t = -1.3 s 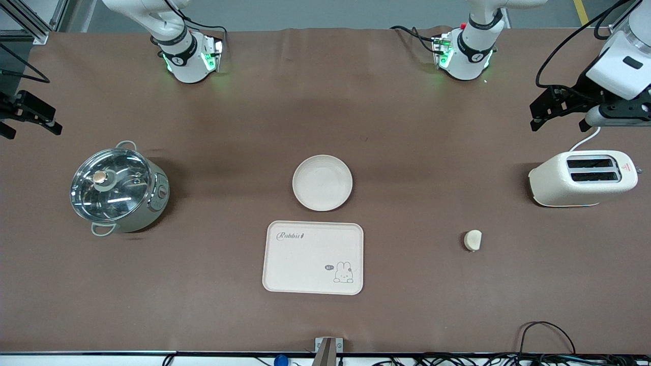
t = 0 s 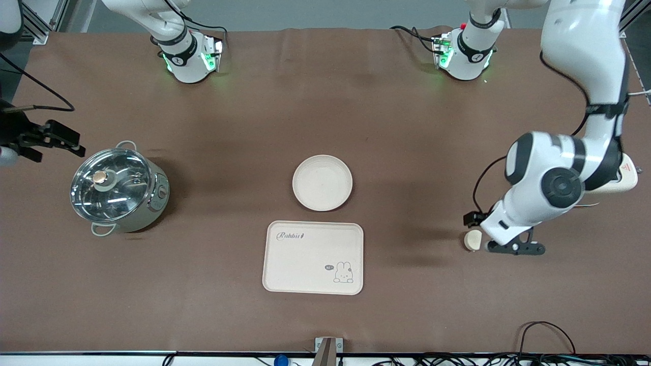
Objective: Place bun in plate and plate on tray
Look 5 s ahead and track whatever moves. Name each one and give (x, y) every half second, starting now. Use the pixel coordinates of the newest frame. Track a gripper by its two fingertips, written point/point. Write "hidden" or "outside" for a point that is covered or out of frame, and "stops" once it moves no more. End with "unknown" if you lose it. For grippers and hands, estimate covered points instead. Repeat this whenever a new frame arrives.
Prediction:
small white bun: (473, 240) hidden hidden hidden hidden hidden hidden hidden (323, 181) stops
robot's left gripper: (471, 226)/(503, 228) (459, 241)/(488, 244) (458, 237)/(478, 240) (461, 241)/(466, 242) (393, 219)/(397, 219) (331, 186)/(335, 186) (319, 184)/(340, 179) (348, 203)/(377, 200) (440, 219)/(474, 221) (503, 198)/(544, 199) (549, 159)/(594, 160)
robot's right gripper: (44, 159)/(84, 154) (76, 178)/(112, 171) (107, 185)/(141, 177) (154, 204)/(184, 195) (173, 205)/(202, 195) (202, 201)/(229, 189) (220, 196)/(244, 186) (258, 189)/(277, 182) (282, 191)/(299, 185) (294, 191)/(307, 186) (296, 190)/(306, 186)

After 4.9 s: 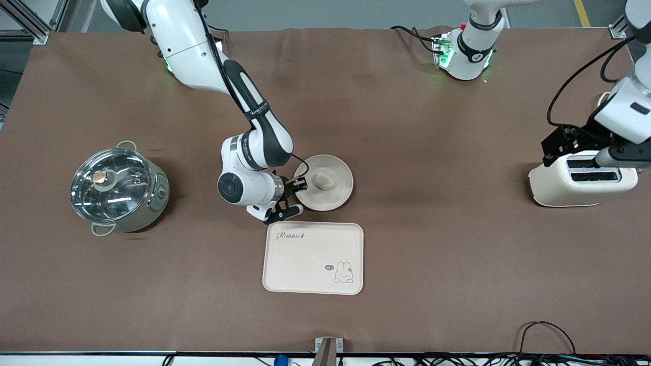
small white bun: (323, 181) (326, 180) (328, 178) (323, 203) (316, 232) (314, 250) stops
round cream plate: (323, 183) (325, 182) (327, 181) (322, 206) (314, 236) (312, 254) stops
robot's left gripper: (547, 164)/(592, 165) (555, 136)/(602, 137) (553, 137)/(600, 138) (550, 132)/(596, 133) stops
robot's right gripper: (296, 190)/(306, 186) (299, 188)/(305, 186) (300, 188)/(301, 187) (299, 201)/(300, 201) (278, 237)/(279, 237) (282, 251)/(283, 251) (283, 251)/(286, 251) (263, 258)/(281, 257) (215, 257)/(244, 254) (112, 212)/(151, 210) (38, 138)/(77, 134)

